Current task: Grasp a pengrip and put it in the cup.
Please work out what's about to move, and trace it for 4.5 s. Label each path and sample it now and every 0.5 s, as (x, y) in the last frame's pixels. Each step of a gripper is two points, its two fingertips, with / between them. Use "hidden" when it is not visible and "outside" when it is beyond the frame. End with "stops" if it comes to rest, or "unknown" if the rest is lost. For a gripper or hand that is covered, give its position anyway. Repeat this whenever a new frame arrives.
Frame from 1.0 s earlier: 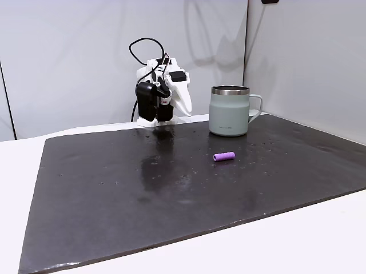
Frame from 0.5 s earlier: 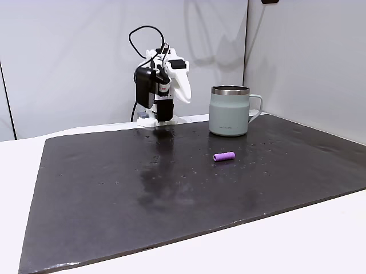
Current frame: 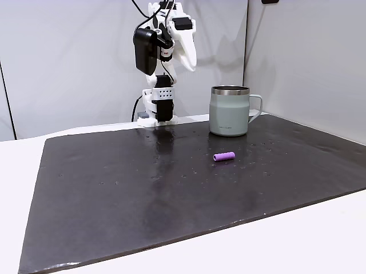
purple pen grip: (224, 156) (224, 156) (224, 156) (224, 156) (224, 156) (216, 145) (221, 96) (226, 64) (229, 72) (231, 79)
white robot gripper: (194, 66)/(193, 71) (208, 81)/(202, 90) (217, 136)/(208, 132) (221, 147)/(214, 143) (224, 158)/(220, 154) (217, 149)/(214, 145) (221, 98)/(218, 96) (228, 65)/(223, 65) (233, 70)/(226, 73) (237, 75)/(228, 79)

